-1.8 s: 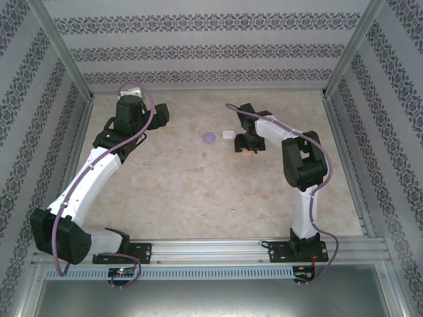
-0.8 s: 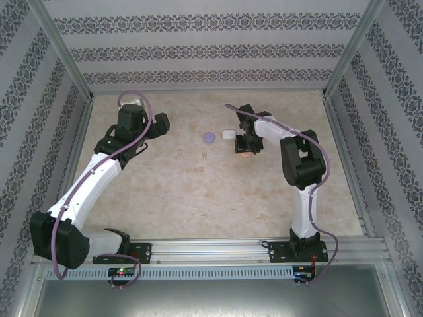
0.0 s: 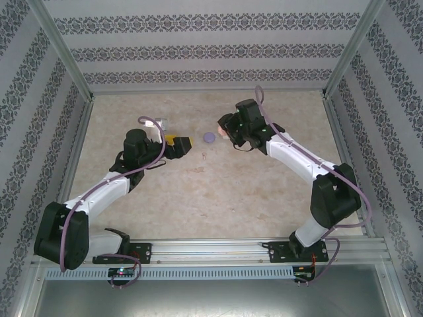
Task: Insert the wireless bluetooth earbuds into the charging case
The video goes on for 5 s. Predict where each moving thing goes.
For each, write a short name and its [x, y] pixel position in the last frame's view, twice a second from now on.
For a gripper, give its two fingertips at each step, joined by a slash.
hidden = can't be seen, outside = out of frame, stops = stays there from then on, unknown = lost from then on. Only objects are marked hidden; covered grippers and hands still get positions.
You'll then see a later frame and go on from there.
pink charging case: [223, 131] [211, 131] [208, 130] [206, 127] [205, 126] [205, 125] [205, 125] [207, 134] [211, 130] stops
robot's left gripper: [178, 137]/[192, 139] [194, 139]/[204, 142] [200, 135]/[208, 137] [203, 131]/[209, 133] [204, 131]/[208, 133] [205, 130]/[207, 130] [205, 128]/[207, 129] [206, 137]/[208, 137] [211, 131]/[213, 132] [211, 132]/[213, 133] [213, 134]/[214, 135]
robot's right gripper: [221, 124]/[227, 132] [211, 125]/[215, 135] [208, 124]/[212, 134] [206, 123]/[209, 133] [205, 122]/[208, 132] [204, 122]/[207, 132] [210, 113]/[215, 128] [232, 121]/[241, 130] [217, 134]/[226, 134] [214, 134]/[223, 133] [228, 132]/[236, 134]

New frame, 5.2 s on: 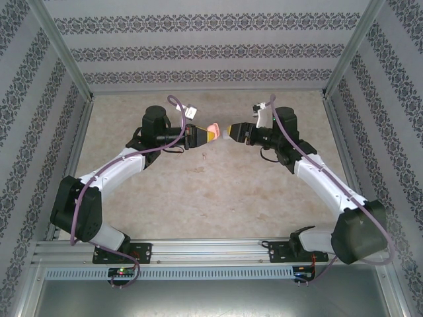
pink charging case: [213, 131] [213, 131] [213, 131] [213, 131] [213, 131] [215, 130] [216, 131] [215, 136] [215, 141] [212, 143] [211, 143]
robot's left gripper: [213, 134]/[214, 136] [213, 135]/[214, 136] [213, 135]/[214, 136] [214, 134]/[215, 135] [214, 134]/[215, 135] [214, 134]/[215, 135] [207, 131]/[215, 137] [202, 131]/[210, 141] [203, 139]/[210, 147] [206, 142]/[210, 148] [207, 144]/[210, 148]
robot's right gripper: [228, 129]/[235, 130] [219, 133]/[225, 133] [217, 131]/[223, 131] [218, 134]/[223, 134] [217, 132]/[221, 132] [218, 132]/[218, 132] [224, 131]/[225, 131] [226, 134]/[226, 134] [221, 141]/[222, 140] [216, 141]/[216, 140] [216, 141]/[216, 140]

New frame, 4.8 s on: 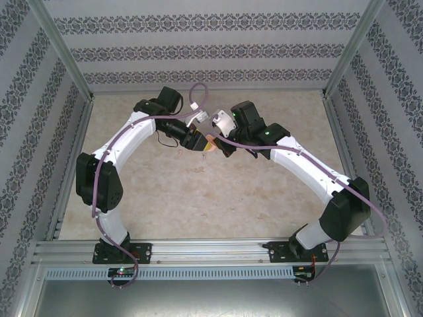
pink charging case: [211, 143] [211, 143] [210, 144] [201, 140] [182, 123] [161, 106] [148, 99] [144, 97] stops
robot's left gripper: [207, 143]/[210, 148] [207, 145]/[210, 148] [208, 146]/[209, 147] [202, 149]/[203, 150] [184, 129]/[186, 131] [159, 107]/[163, 108] [147, 102]/[151, 102] stops
robot's right gripper: [216, 141]/[216, 141] [216, 141]/[216, 140] [216, 141]/[216, 140] [220, 136]/[231, 128] [224, 136]/[237, 132] [198, 143]/[210, 144] [178, 147]/[188, 148] [177, 147]/[186, 148] [176, 148]/[183, 149] [179, 150]/[183, 150] [185, 155]/[187, 155]

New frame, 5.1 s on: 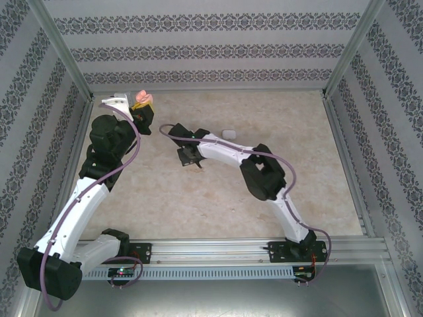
pink charging case: [144, 99] [144, 100] [145, 101] [146, 102] [147, 104] [148, 104] [149, 104] [149, 104] [158, 111] [178, 118] [198, 125]
robot's left gripper: [145, 103]/[149, 103] [145, 104]/[149, 104] [146, 105]/[150, 106] [147, 106]/[151, 107] [148, 108]/[152, 108] [149, 108]/[153, 109] [150, 108]/[153, 108] [150, 108]/[154, 108] [159, 115]/[162, 116] [174, 133]/[177, 136] [194, 140]/[197, 144]
robot's right gripper: [191, 158]/[192, 158] [209, 180]/[210, 179] [207, 184]/[216, 178] [204, 184]/[218, 179] [207, 179]/[217, 178] [207, 179]/[215, 179] [209, 180]/[216, 180] [212, 180]/[216, 180] [215, 164]/[219, 164] [232, 136]/[236, 137] [231, 122]/[235, 122]

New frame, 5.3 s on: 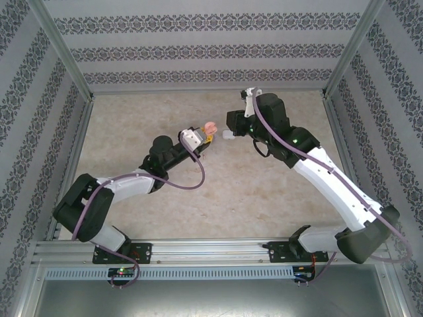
pink charging case: [210, 129] [216, 120] [217, 121] [219, 122] [219, 122] [219, 123] [220, 123] [220, 123] stops
robot's left gripper: [209, 132]/[211, 135] [216, 121]/[218, 125] [219, 123]/[222, 127] [220, 124]/[223, 128] [220, 124]/[222, 128] [220, 125]/[222, 129] [220, 126]/[223, 130] [221, 126]/[223, 130] stops
robot's right gripper: [229, 116]/[234, 115] [223, 118]/[228, 116] [220, 118]/[225, 116] [219, 116]/[224, 114] [221, 115]/[225, 114] [220, 116]/[225, 115] [221, 117]/[224, 117] [221, 120]/[225, 119] [219, 122]/[222, 120] [214, 123]/[224, 117] [222, 114]/[236, 111]

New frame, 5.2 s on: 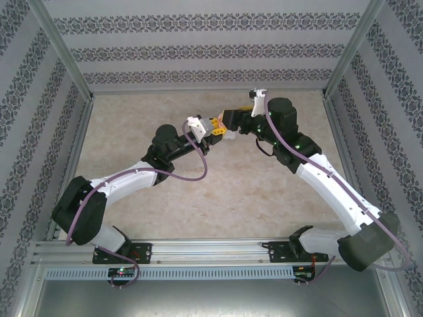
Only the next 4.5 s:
pink charging case: [223, 121] [222, 121] [194, 119] [171, 118] [161, 118] [159, 118] [159, 118] [160, 118] [162, 118] [165, 118]
pink earbud: hidden [221, 123] [193, 122] [170, 121] [161, 121] [160, 120] [160, 120] [161, 121] [162, 121] [165, 122]
robot's left gripper: [224, 124]/[226, 128] [222, 123]/[224, 127] [192, 122]/[195, 125] [168, 121]/[172, 124] [163, 121]/[167, 123] [161, 120]/[165, 122] [161, 120]/[165, 122] [162, 121]/[166, 123] [163, 121]/[167, 123] [166, 121]/[170, 124]
robot's right gripper: [223, 112]/[238, 110] [234, 108]/[247, 108] [235, 131]/[247, 136] [206, 143]/[217, 145] [199, 151]/[209, 151] [200, 153]/[209, 153] [201, 155]/[209, 154] [202, 154]/[207, 154] [206, 154]/[210, 153] [208, 137]/[213, 137]

